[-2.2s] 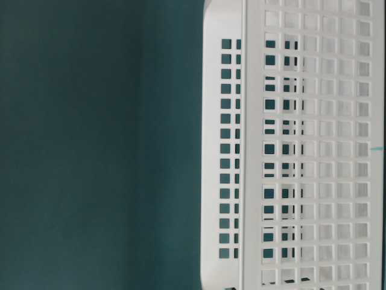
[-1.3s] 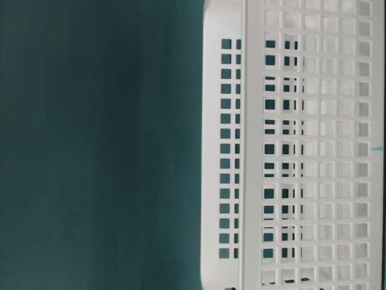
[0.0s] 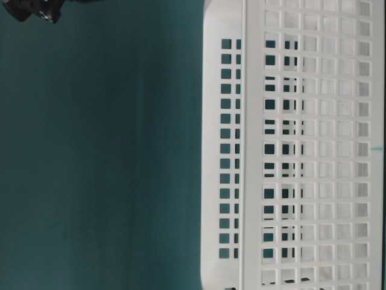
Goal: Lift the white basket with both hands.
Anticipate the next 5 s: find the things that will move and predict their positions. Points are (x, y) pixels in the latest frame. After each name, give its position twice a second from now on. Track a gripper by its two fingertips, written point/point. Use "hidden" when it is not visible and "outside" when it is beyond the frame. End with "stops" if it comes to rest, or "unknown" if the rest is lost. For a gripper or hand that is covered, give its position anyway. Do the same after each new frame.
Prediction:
white plastic basket: (296, 149) (296, 149) (296, 149) (296, 148) (296, 145) (296, 143) (273, 143) (179, 144) (73, 137) (17, 133) (8, 119)
left gripper: outside outside outside (251, 276)/(251, 279) (262, 282)/(262, 284) (273, 288)/(273, 289) (247, 289)/(247, 289) outside outside outside outside
right gripper: outside outside outside (273, 17)/(273, 14) (280, 11)/(283, 7) (286, 6)/(293, 1) (264, 6)/(268, 2) (180, 4)/(182, 1) outside outside outside

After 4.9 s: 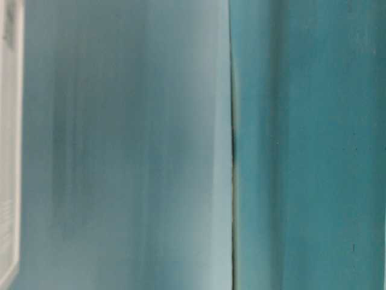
white plastic basket: (10, 139) (1, 57) (1, 54) (30, 97) (59, 141) (124, 148) (187, 149) (228, 149) (261, 150) (282, 151) (288, 151)
left gripper: outside outside outside outside outside outside outside outside outside (256, 289)/(256, 289) (264, 289)/(264, 289)
right gripper: outside outside outside outside outside (125, 7)/(126, 4) (184, 8)/(185, 4) (224, 6)/(226, 2) (260, 6)/(263, 2) (284, 7)/(287, 2) (288, 8)/(290, 3)

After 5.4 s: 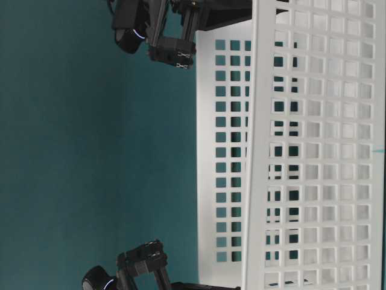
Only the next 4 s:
left gripper: (270, 289)/(270, 289) (271, 287)/(271, 289) (260, 252)/(260, 256) (256, 244)/(256, 249) outside outside outside outside outside
right gripper: (291, 9)/(293, 4) (285, 11)/(285, 8) (280, 44)/(279, 39) (285, 47)/(285, 42) (224, 34)/(224, 29) (162, 21)/(162, 16) (125, 13)/(125, 8) outside outside

